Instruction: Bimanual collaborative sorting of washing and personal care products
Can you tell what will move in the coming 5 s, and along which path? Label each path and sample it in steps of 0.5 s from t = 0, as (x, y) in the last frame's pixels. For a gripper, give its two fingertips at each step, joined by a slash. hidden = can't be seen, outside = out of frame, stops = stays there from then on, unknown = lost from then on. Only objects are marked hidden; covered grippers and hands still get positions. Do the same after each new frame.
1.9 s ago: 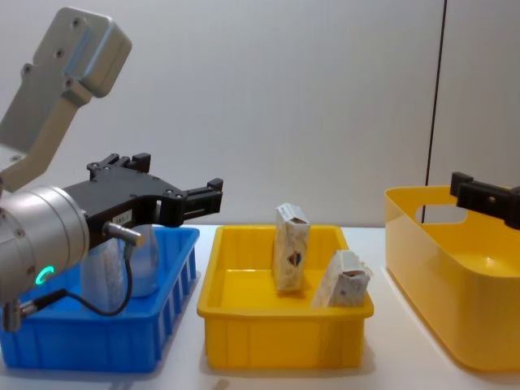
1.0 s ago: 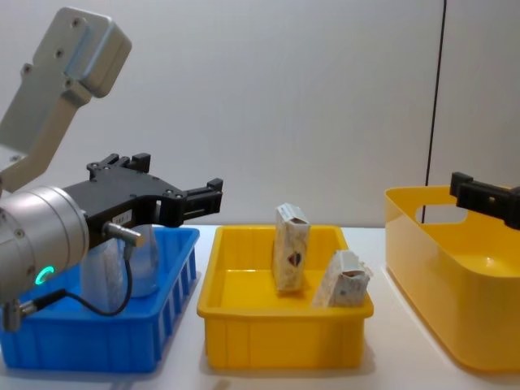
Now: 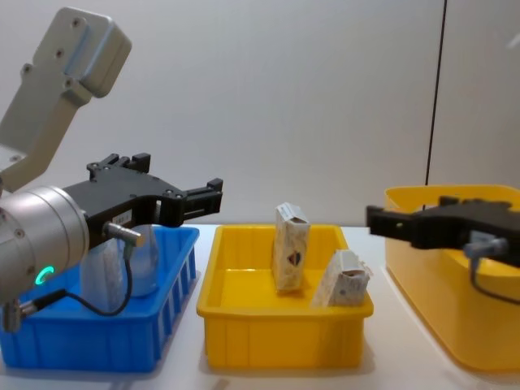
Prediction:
white patterned carton: (338, 298) (338, 298) (338, 298) (337, 298) (328, 297) (317, 295) (316, 273) (323, 227) (382, 169) (452, 152) (468, 184)
right gripper: (371, 215)/(445, 204) (334, 243)/(402, 235) (307, 262)/(371, 254) (293, 271)/(354, 262) (286, 277)/(340, 269) (287, 280)/(328, 273) (295, 260)/(327, 255) (304, 219)/(336, 214) (361, 162)/(394, 159) (428, 145)/(461, 143) (448, 175)/(480, 172)

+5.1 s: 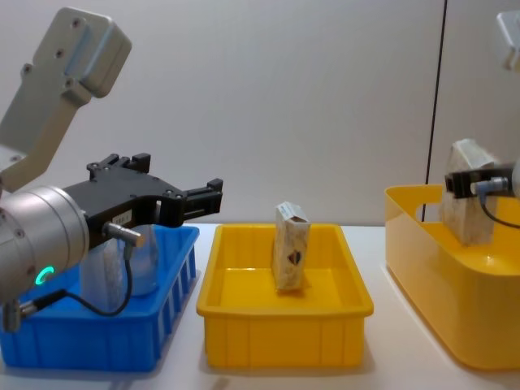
white patterned carton: (469, 193) (472, 225) (475, 258) (478, 284) stops
blue and white cleanser tube: (102, 258) (102, 258) (102, 258) (102, 258) (102, 258) (102, 258) (102, 258) (102, 258) (103, 257) (105, 249) (114, 233)
left gripper: (216, 186)/(143, 160) (208, 183)/(135, 157) (200, 181)/(127, 154) (186, 179)/(111, 153) (147, 186)/(72, 164) (131, 213)/(60, 196) (129, 227)/(64, 213) (127, 230)/(82, 220) (119, 228)/(100, 224) (119, 220)/(111, 218) (128, 205)/(119, 202)
right gripper: (449, 183)/(482, 180) (439, 181)/(486, 174) (428, 178)/(491, 169) (420, 176)/(494, 164) (417, 172)/(492, 160) stops

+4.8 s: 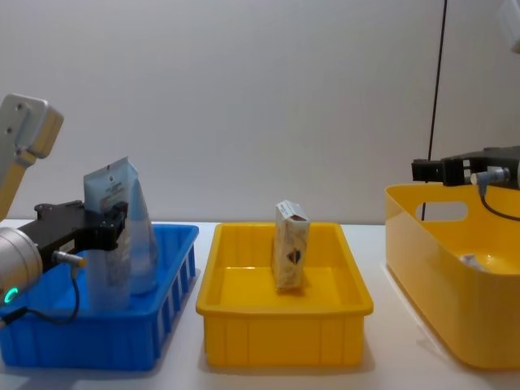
blue and white cleanser tube: (107, 239) (125, 224) (132, 220) (135, 221) (137, 208) (144, 149) (184, 109) (224, 98) (259, 100) (289, 102) (292, 103)
left gripper: (121, 210)/(113, 207) (138, 198)/(129, 195) (146, 195)/(137, 192) (149, 197)/(140, 194) (151, 184)/(143, 181) (157, 127)/(148, 124) (195, 86)/(187, 83) (235, 73)/(227, 70) (272, 74)/(264, 71) (302, 76)/(295, 72) (305, 76)/(298, 73)
right gripper: (417, 170)/(491, 158) (417, 170)/(491, 158) (417, 170)/(491, 158) (417, 170)/(491, 158) (417, 170)/(491, 158) (417, 170)/(491, 158) (417, 170)/(491, 158) (414, 170)/(487, 157) (409, 171)/(480, 157) (399, 174)/(466, 157) (364, 184)/(423, 159)

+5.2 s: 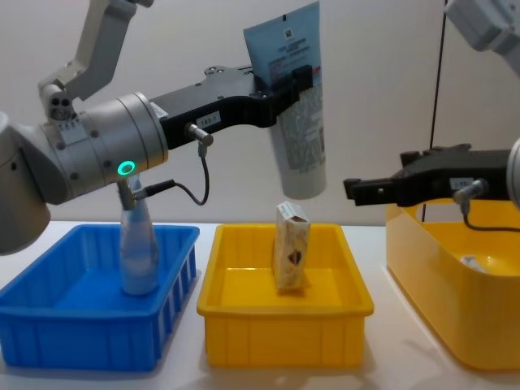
blue and white cleanser tube: (293, 103) (294, 103) (294, 103) (291, 107) (289, 111) (288, 118) (289, 115) (323, 110) (372, 122) (421, 134) (470, 146)
left gripper: (306, 76)/(299, 73) (307, 76)/(300, 73) (307, 76)/(300, 73) (308, 76)/(299, 72) (309, 76)/(299, 72) (313, 77)/(295, 70) (325, 82)/(278, 63) (327, 85)/(272, 62) stops
right gripper: (349, 188)/(406, 160) (317, 187)/(368, 153) (303, 179)/(352, 143) (286, 181)/(326, 149) (269, 183)/(301, 155) (253, 186)/(278, 161) (250, 180)/(275, 157) (286, 171)/(313, 150) (337, 180)/(368, 163) (389, 189)/(422, 175) (440, 197)/(477, 187)

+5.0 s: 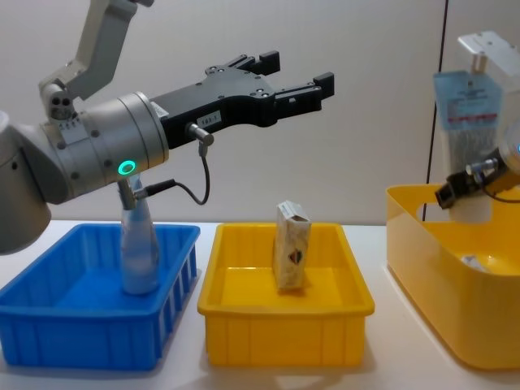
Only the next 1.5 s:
blue and white cleanser tube: (470, 146) (476, 165) (467, 217) (470, 264)
right gripper: (440, 197)/(477, 187) (450, 216)/(487, 205) (448, 224)/(501, 208) (447, 216)/(510, 200)

